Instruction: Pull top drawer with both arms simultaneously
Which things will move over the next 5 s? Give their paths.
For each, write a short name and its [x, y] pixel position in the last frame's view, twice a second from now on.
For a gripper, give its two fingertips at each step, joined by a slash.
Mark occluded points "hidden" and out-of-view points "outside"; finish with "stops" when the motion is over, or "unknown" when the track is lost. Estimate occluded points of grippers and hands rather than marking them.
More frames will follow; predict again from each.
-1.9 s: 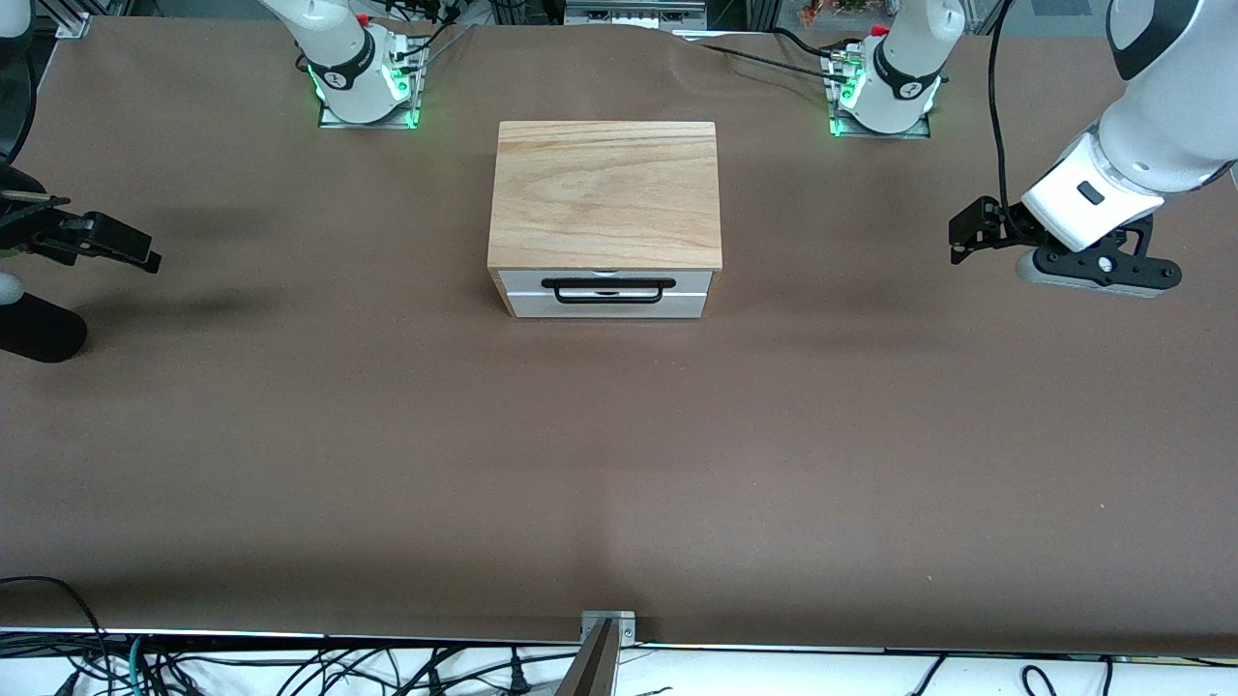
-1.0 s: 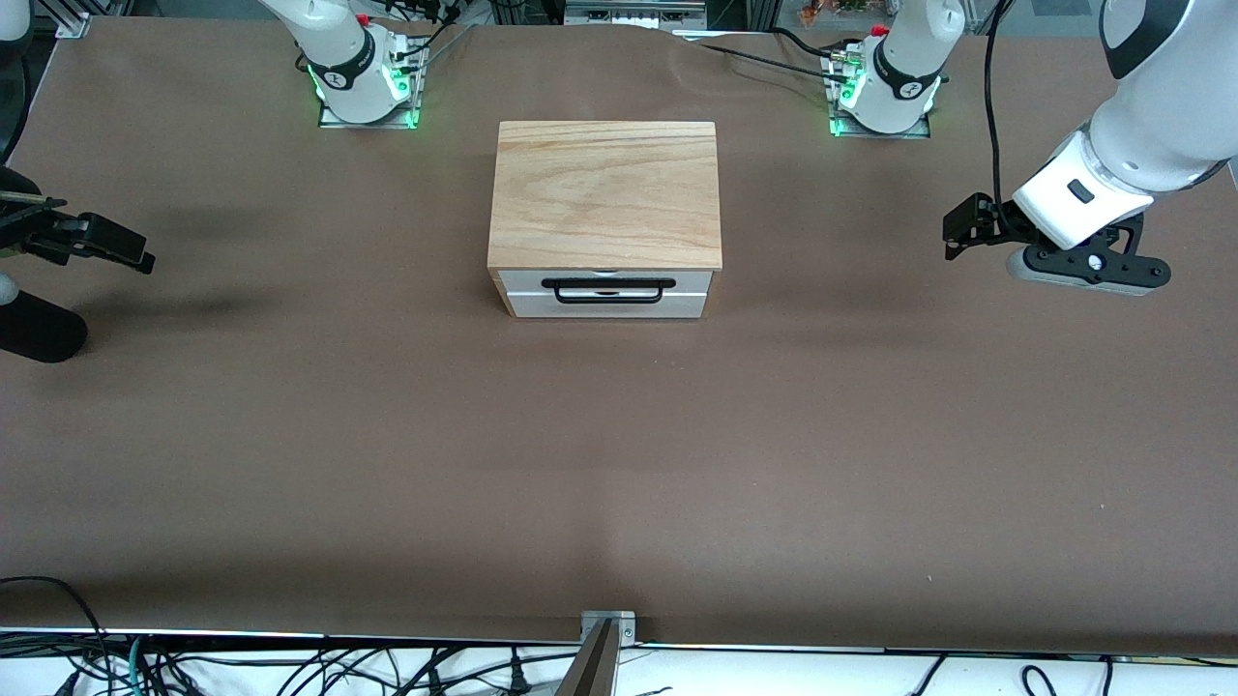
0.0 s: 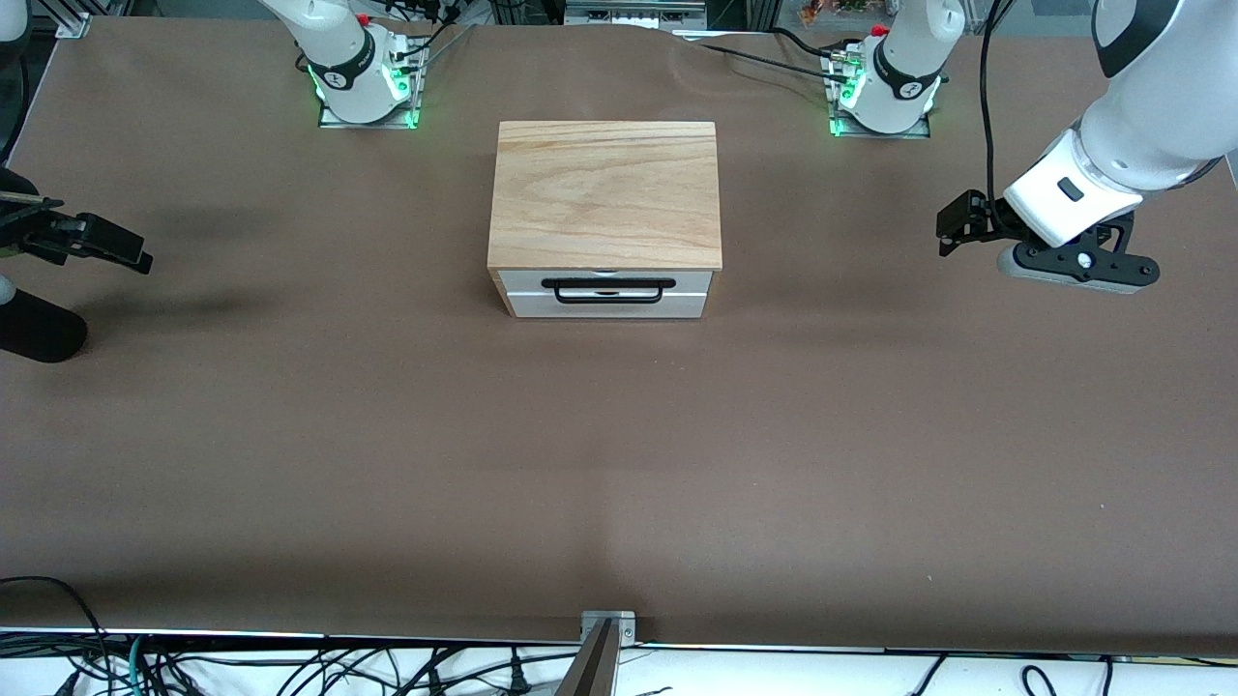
robot's left gripper: [944, 248]/[1019, 260] [946, 248]/[1020, 259] [942, 235]/[1015, 246] [849, 235]/[906, 251] [748, 269]/[784, 290] [655, 293]/[675, 313] [636, 284]/[641, 305] [630, 281]/[632, 294] [630, 288]/[630, 292] [635, 293]/[636, 301] [643, 305]/[644, 308]
robot's right gripper: [68, 258]/[145, 266] [68, 258]/[144, 266] [80, 265]/[154, 273] [163, 297]/[229, 301] [305, 347]/[346, 348] [396, 366]/[409, 353] [468, 358]/[467, 339] [516, 340]/[510, 315] [556, 314]/[548, 288] [570, 305]/[563, 282] [575, 298]/[573, 290]

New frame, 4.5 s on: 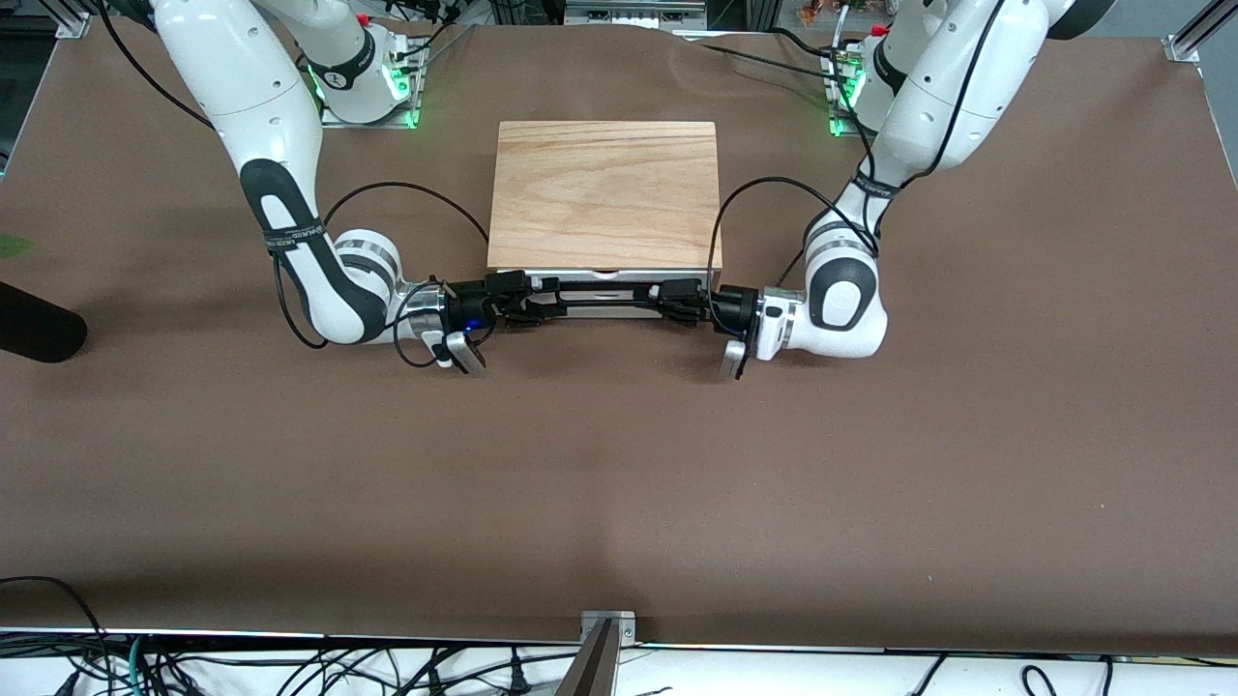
wooden drawer with white front and black handle: [606, 218] [606, 218] [606, 218] [606, 219] [606, 224] [604, 242] [604, 263] [602, 274] [602, 286] [602, 295] [600, 308]
robot's left gripper: [634, 292]/[635, 299] [644, 305]/[644, 309] [643, 304]/[643, 308] [643, 305]/[643, 308] [637, 323]/[637, 326] [628, 343]/[628, 343] [638, 357]/[638, 360] [663, 390]/[664, 397] [638, 374]/[639, 379] [639, 379]/[640, 382] [639, 388]/[640, 391]
robot's right gripper: [570, 305]/[562, 281] [575, 299]/[572, 289] [575, 297]/[574, 293] [575, 298]/[574, 293] [574, 305]/[573, 300] [575, 327]/[573, 323] [573, 347]/[572, 343] [570, 359]/[569, 355] [570, 372]/[569, 368] [571, 379]/[570, 375] [571, 389]/[570, 386]

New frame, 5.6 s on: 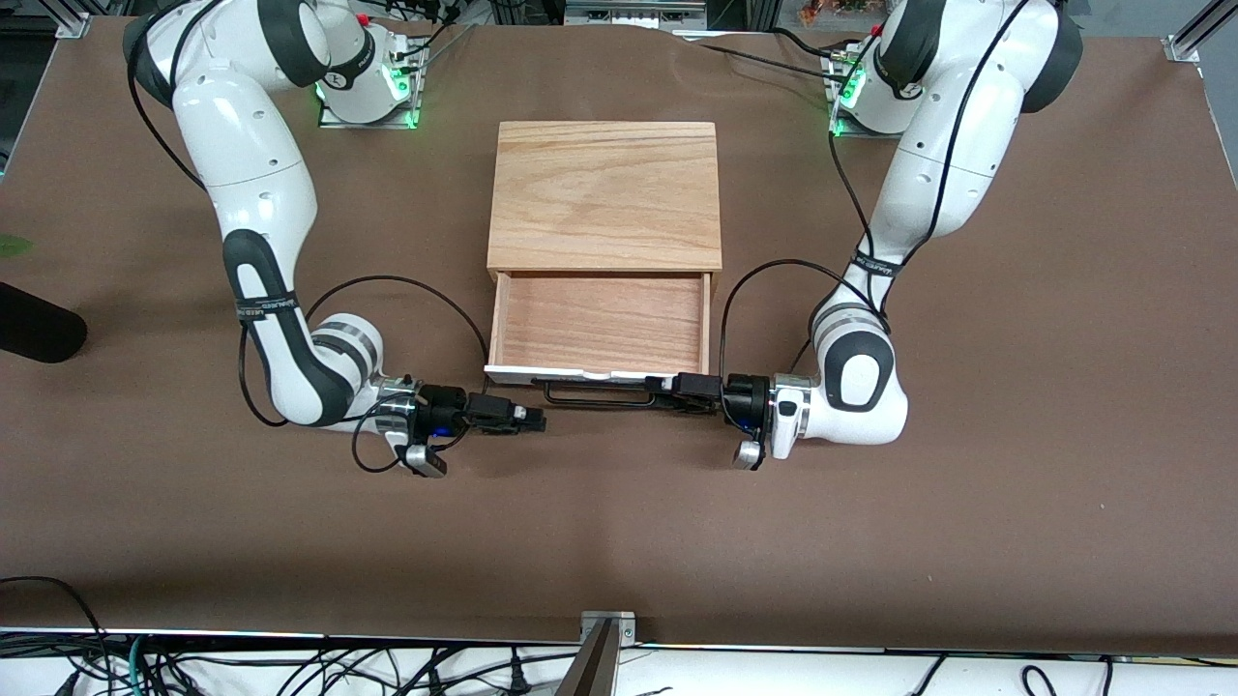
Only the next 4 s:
robot's left gripper: [645, 384]/[648, 396] [676, 393]/[690, 410] [744, 379]/[775, 404] [869, 325]/[924, 355] [970, 296]/[1047, 321] [973, 265]/[1049, 274] [976, 257]/[1053, 267] [985, 258]/[1061, 267] unknown
robot's right gripper: [550, 422]/[547, 414] [534, 437]/[528, 423] [450, 431]/[463, 425] [371, 408]/[405, 409] [264, 370]/[319, 368] [125, 319]/[200, 317] [104, 234]/[179, 240] [102, 245]/[176, 250] unknown

